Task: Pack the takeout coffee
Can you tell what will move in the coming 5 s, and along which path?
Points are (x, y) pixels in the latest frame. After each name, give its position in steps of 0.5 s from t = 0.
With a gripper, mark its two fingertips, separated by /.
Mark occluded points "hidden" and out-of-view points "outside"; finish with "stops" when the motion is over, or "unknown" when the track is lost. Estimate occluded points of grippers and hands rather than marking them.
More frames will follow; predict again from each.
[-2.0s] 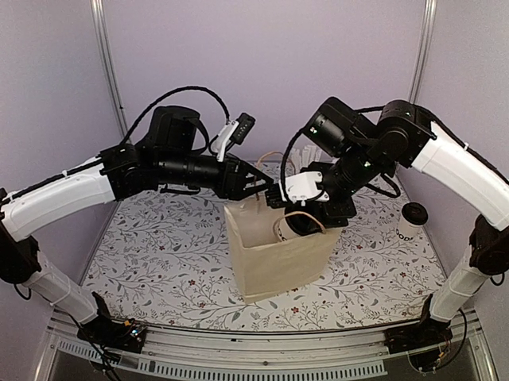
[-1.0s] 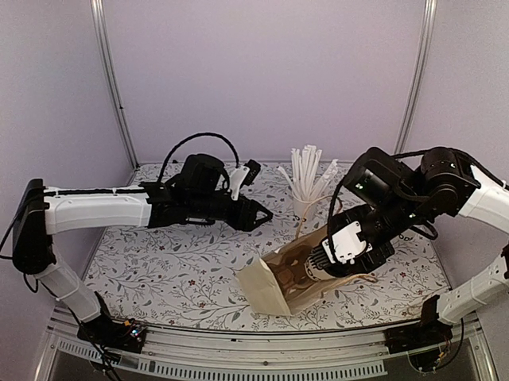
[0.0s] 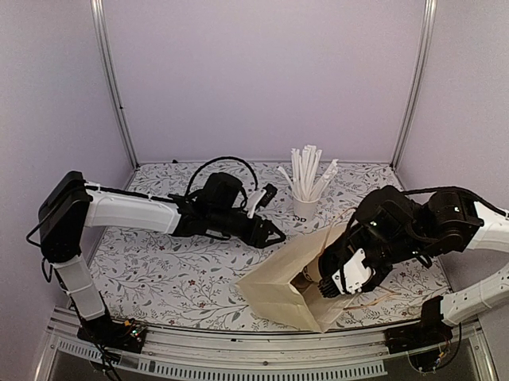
paper bag with handles: (304, 278) (303, 277) (300, 276) (300, 279) (301, 283) (301, 284) (297, 280) (291, 272) (286, 270) (287, 278) (288, 278)
white coffee cup with black lid: (323, 267) (315, 264) (308, 260) (307, 264) (308, 269) (308, 271) (306, 271) hidden hidden hidden hidden
brown cardboard cup carrier: (292, 281) (289, 280) (286, 278) (284, 279) (284, 280) (284, 281) (283, 281) (280, 283) (278, 284) hidden (280, 295)
robot's left gripper: (273, 231)/(284, 238) (274, 236)/(285, 242) (271, 234)/(281, 239) (273, 233)/(282, 238) (271, 229)/(279, 234) (273, 231)/(280, 237) (274, 232)/(280, 238) (270, 239)/(276, 244) (260, 242)/(266, 247) (257, 241)/(262, 246) (254, 237)/(259, 242)
robot's right gripper: (344, 279)/(329, 251) (334, 271)/(321, 243) (324, 272)/(312, 244) (323, 277)/(311, 250) (325, 281)/(315, 254) (324, 282)/(314, 254) (320, 281)/(310, 254) (308, 275)/(299, 248) (308, 291)/(296, 266) (310, 298)/(299, 275) (311, 298)/(300, 275)

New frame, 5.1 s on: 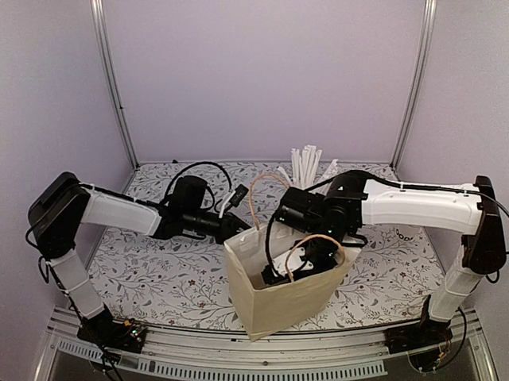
paper bag with handles: (288, 278) (285, 276) (281, 264) (282, 254) (290, 254) (293, 255) (290, 253) (273, 240) (262, 246) (262, 279) (267, 288)
white coffee cup with black lid: hidden hidden hidden hidden hidden hidden hidden hidden (283, 252) (283, 272) (285, 282)
brown cardboard cup carrier: (280, 295) hidden hidden hidden hidden hidden hidden hidden (259, 256) hidden hidden
robot's left gripper: (253, 231)/(258, 237) (239, 201)/(246, 208) (229, 189)/(235, 201) (243, 198)/(253, 210) (254, 200)/(258, 205) (263, 185)/(271, 196) (285, 174)/(286, 174) (271, 162)/(272, 162) (273, 213)/(273, 213) (264, 273)/(264, 273) (264, 278)/(264, 278)
robot's right gripper: (311, 298)/(301, 274) (309, 295)/(300, 271) (301, 283)/(291, 252) (295, 276)/(285, 241) (295, 273)/(281, 237) (302, 255)/(282, 211) (315, 228)/(298, 177) (351, 180)/(353, 137) (371, 204)/(380, 170) (375, 214)/(386, 184) (378, 216)/(389, 187)

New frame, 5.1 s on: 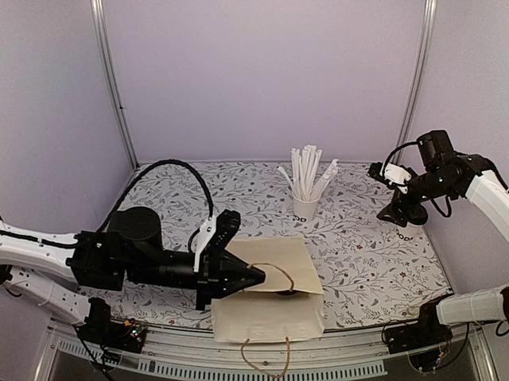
paper bag with handles: (268, 289) (270, 270) (264, 236) (262, 233) (260, 229) stops
white coffee cup with black lid: (285, 283) (285, 262) (281, 246) hidden hidden hidden hidden hidden hidden hidden hidden
white coffee cup with black lid: (411, 221) (411, 221) (411, 221) (411, 222) (411, 222) (410, 225) (365, 254) (309, 286) (249, 288) (245, 288) (245, 288)
robot's left gripper: (264, 275)/(264, 275) (263, 211)/(264, 211) (246, 181)/(246, 181) (240, 169)/(248, 171) (234, 161)/(244, 166) (220, 147)/(231, 152) (200, 150)/(213, 154) (173, 159)/(189, 163) (163, 155)/(183, 162) (169, 170)/(186, 180) (213, 225)/(226, 249)
robot's right gripper: (378, 216)/(389, 187) (381, 215)/(392, 187) (403, 205)/(420, 188) (410, 210)/(427, 197) (408, 217)/(423, 206) (410, 218)/(422, 210) (371, 243)/(374, 224) (322, 289)/(312, 264) (251, 292)/(246, 267) (250, 300)/(244, 266) (302, 286)/(283, 240)

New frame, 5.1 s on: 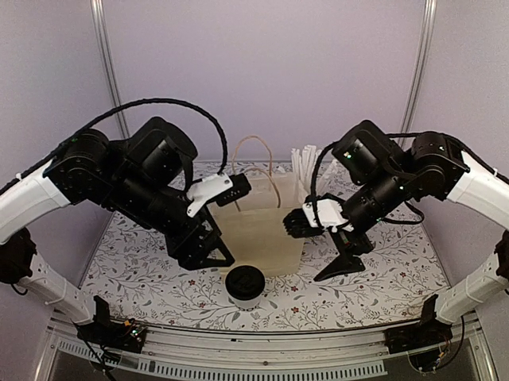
white coffee cup with black lid: (245, 288) (245, 288) (246, 288) (246, 289) (247, 289) (247, 290) (250, 294) (258, 293) (276, 223) (205, 151) (185, 132)
robot's left gripper: (219, 237)/(232, 264) (246, 276)/(256, 310) (236, 262)/(252, 296) (237, 267)/(252, 296) (240, 269)/(254, 295) (242, 272)/(255, 297) (244, 275)/(256, 303) (251, 272)/(262, 299) (252, 200)/(260, 234) (146, 108)/(156, 123) (153, 119)/(174, 135)
robot's right gripper: (315, 277)/(297, 232) (361, 247)/(370, 215) (363, 236)/(373, 207) (362, 237)/(371, 209) (361, 238)/(369, 210) (361, 238)/(369, 210) (361, 239)/(369, 210) (362, 241)/(369, 213) (343, 161)/(349, 137) (267, 159)/(269, 141) (260, 169)/(260, 169)

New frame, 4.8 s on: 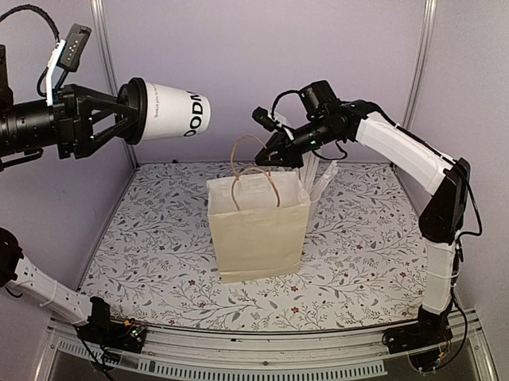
paper bag with handles: (259, 227) (266, 231) (278, 240) (278, 254) (278, 268) (277, 279) (276, 280) (277, 279) (279, 282) (278, 280) (273, 273)
white coffee cup with black lid: hidden (285, 243) (292, 248) (297, 263) (302, 278) (301, 288) (299, 292) (299, 291) (300, 290) (300, 290) (296, 285)
white coffee cup with black lid: (164, 112) (232, 183) (239, 222) hidden hidden hidden hidden hidden hidden hidden hidden
robot's left gripper: (127, 105)/(142, 116) (203, 163)/(223, 187) (214, 202)/(229, 230) (251, 222)/(266, 256) (264, 242)/(273, 282) (257, 245)/(266, 284) (266, 263)/(270, 304) (270, 261)/(274, 301) (265, 252)/(272, 292) (263, 247)/(271, 287) (259, 244)/(269, 283)
robot's right gripper: (257, 163)/(257, 160) (266, 175)/(266, 175) (275, 197)/(275, 197) (286, 213)/(286, 213) (295, 217)/(295, 217) (288, 236)/(288, 236) (289, 243)/(286, 239) (297, 258)/(286, 236) (303, 259)/(288, 224) (302, 248)/(290, 213) (277, 207)/(277, 207)

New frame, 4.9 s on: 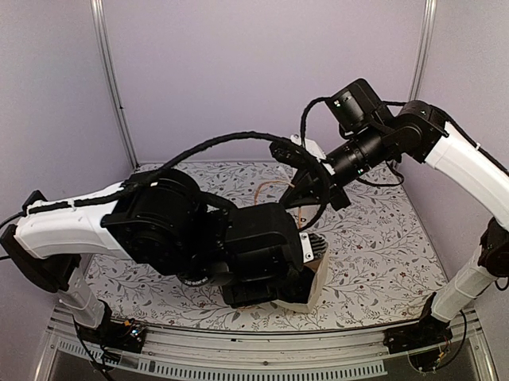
paper bag with handles: (274, 272) (271, 275) (270, 280) (269, 285) (267, 290) (266, 294) (266, 287) (266, 278) (268, 268) (271, 260) (275, 255)
robot's left gripper: (260, 246)/(269, 285) (254, 243)/(265, 283) (238, 251)/(248, 289) (240, 252)/(247, 290) (245, 266)/(248, 300) (248, 267)/(249, 300) (251, 261)/(251, 293) (253, 255)/(253, 286) (253, 251)/(254, 281) (252, 249)/(254, 277) (259, 246)/(262, 271)
robot's right gripper: (282, 206)/(281, 205) (276, 223)/(276, 222) (275, 235)/(274, 235) (277, 240)/(277, 239) (279, 252)/(278, 251) (279, 256)/(279, 256) (279, 256)/(279, 255) (280, 249)/(278, 247) (306, 209)/(294, 182) (328, 193)/(318, 164) (328, 203)/(318, 176)

